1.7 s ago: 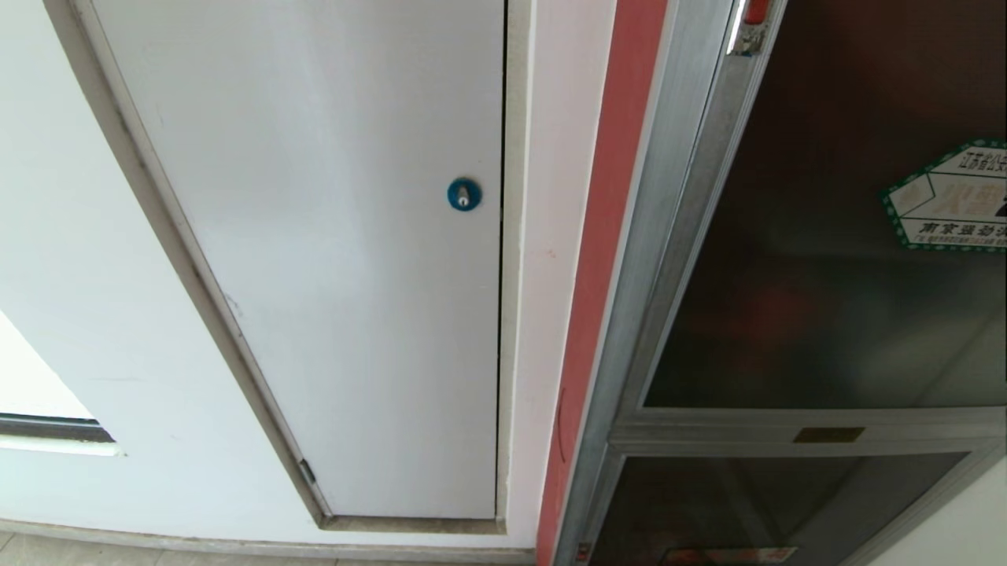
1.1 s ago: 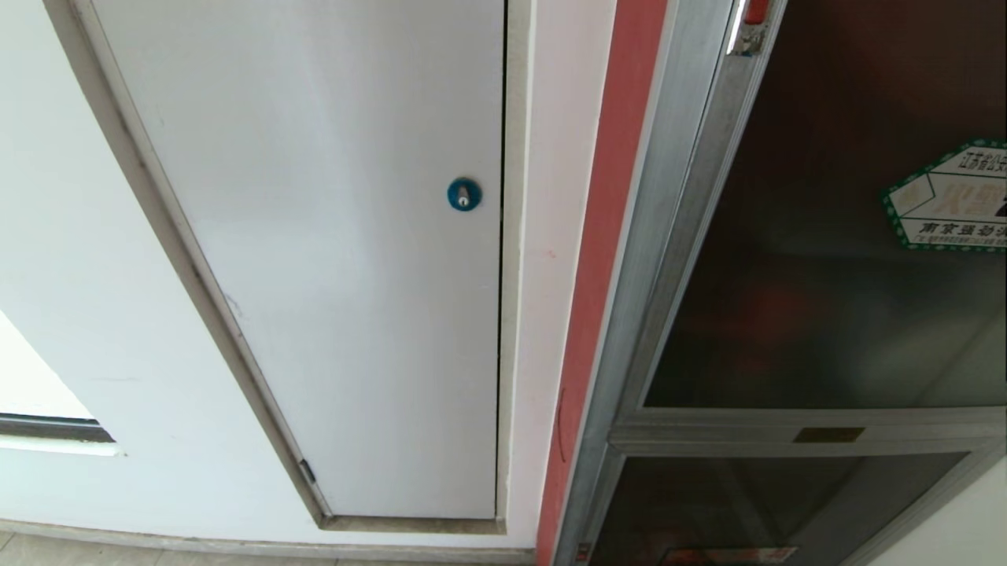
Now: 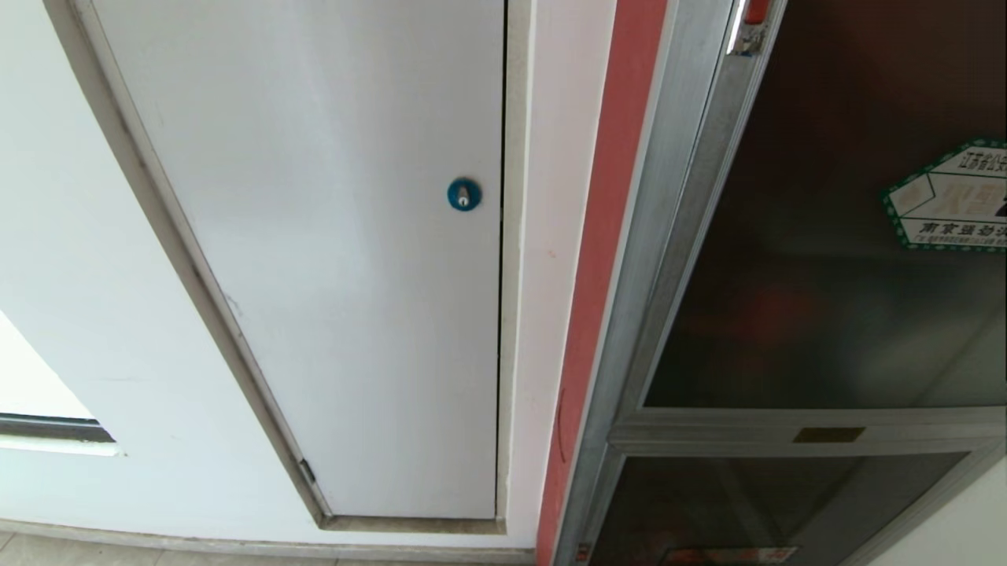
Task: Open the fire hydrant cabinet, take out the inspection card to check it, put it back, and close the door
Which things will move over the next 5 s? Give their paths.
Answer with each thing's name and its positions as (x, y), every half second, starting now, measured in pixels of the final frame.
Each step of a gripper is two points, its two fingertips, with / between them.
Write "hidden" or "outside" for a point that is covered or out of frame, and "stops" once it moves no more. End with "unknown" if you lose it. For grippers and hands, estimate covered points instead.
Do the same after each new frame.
robot's right gripper: outside outside outside (926, 28)/(925, 30) (850, 6)/(850, 8) (812, 2)/(812, 4) (778, 9)/(779, 11) (761, 26)/(761, 28) (761, 33)/(762, 34) (770, 28)/(770, 29) outside

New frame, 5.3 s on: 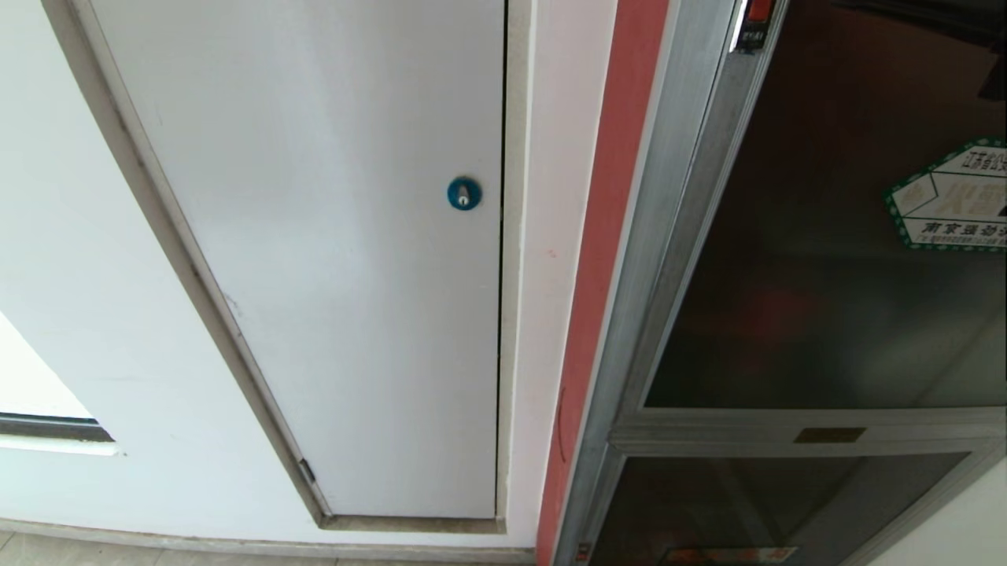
robot's right gripper: outside outside outside/(882, 6) (786, 58)/(872, 64) outside/(910, 23) outside outside outside outside outside outside

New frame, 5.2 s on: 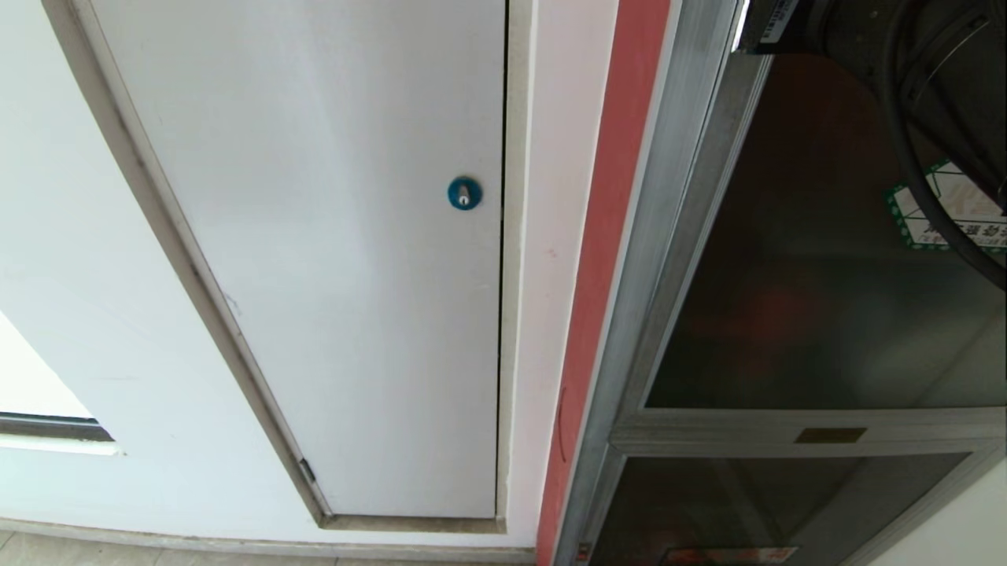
robot's right gripper: outside outside outside outside outside (889, 27)/(894, 26) (848, 13)/(948, 14) (766, 6)/(907, 6) outside outside outside

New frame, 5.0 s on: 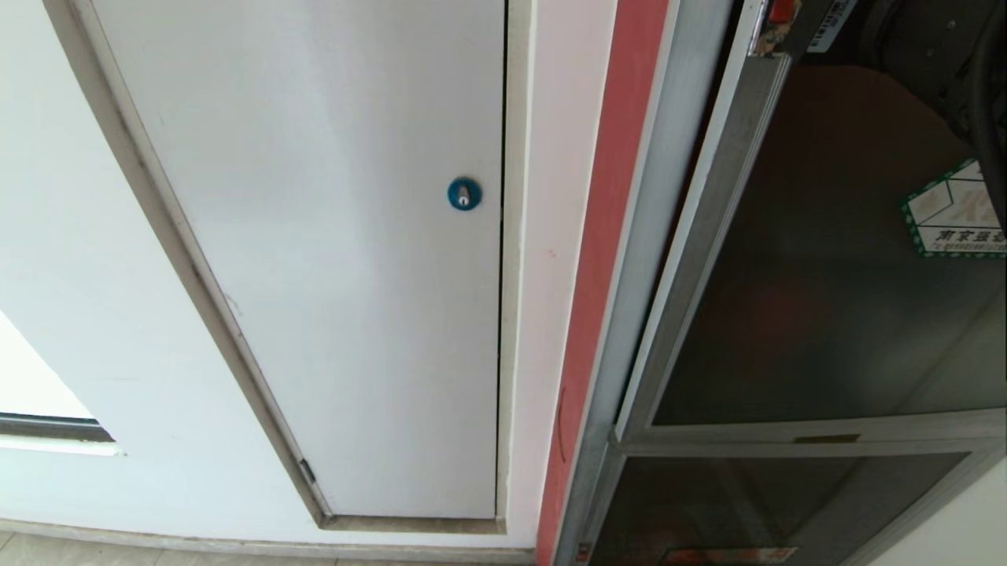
robot's right gripper: outside outside outside (919, 14)/(925, 14) outside (784, 23)/(931, 7) outside outside outside outside outside

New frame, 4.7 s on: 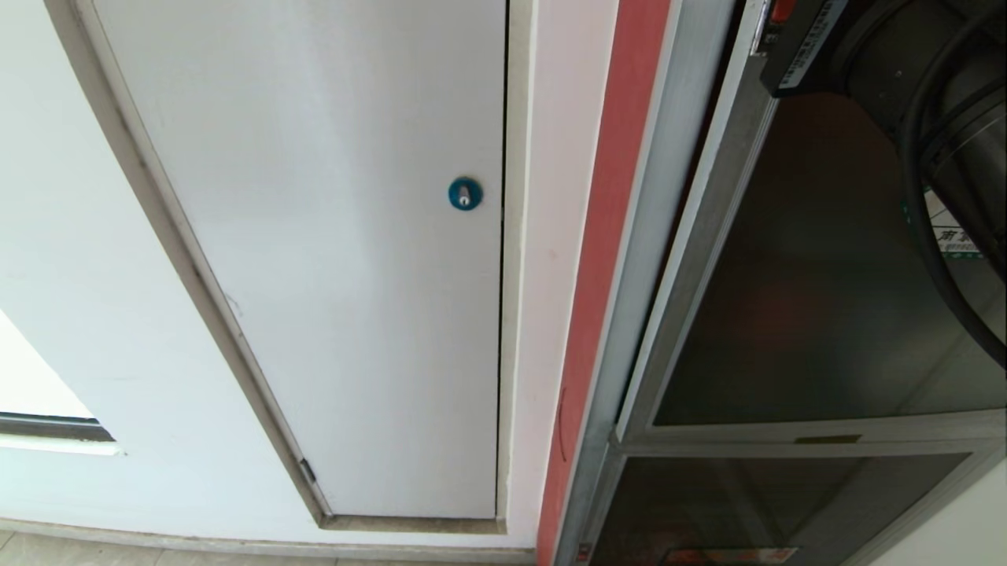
metal-framed glass cabinet door: (853, 228) (858, 235) (864, 241) (870, 247) stops
robot's right gripper: outside outside outside outside outside outside outside (870, 47)/outside outside outside outside

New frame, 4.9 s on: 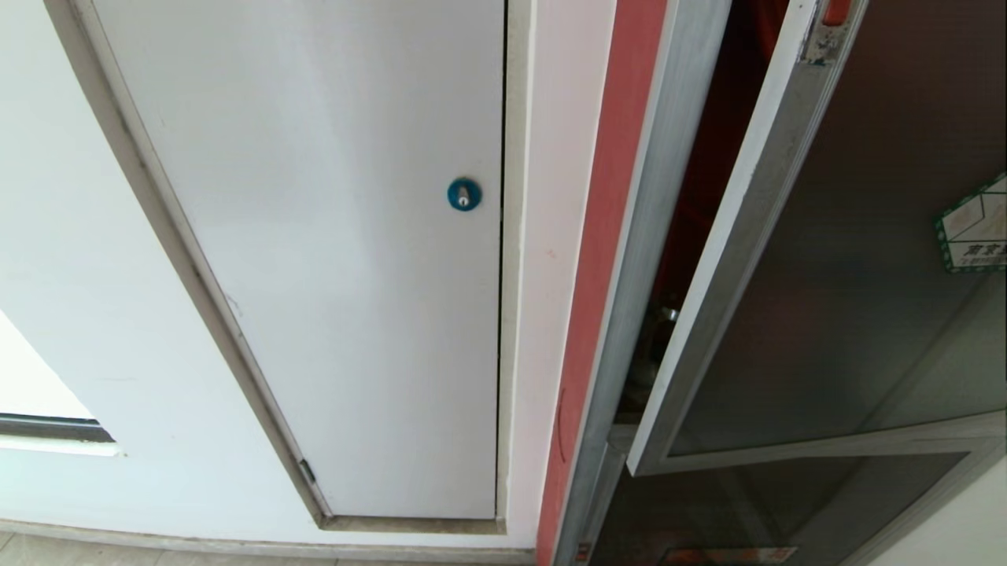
robot's left gripper: outside outside outside outside outside outside outside (231, 403)/(233, 405) (463, 292)/(465, 293) (581, 300)/(583, 301) (633, 326)/(636, 327)

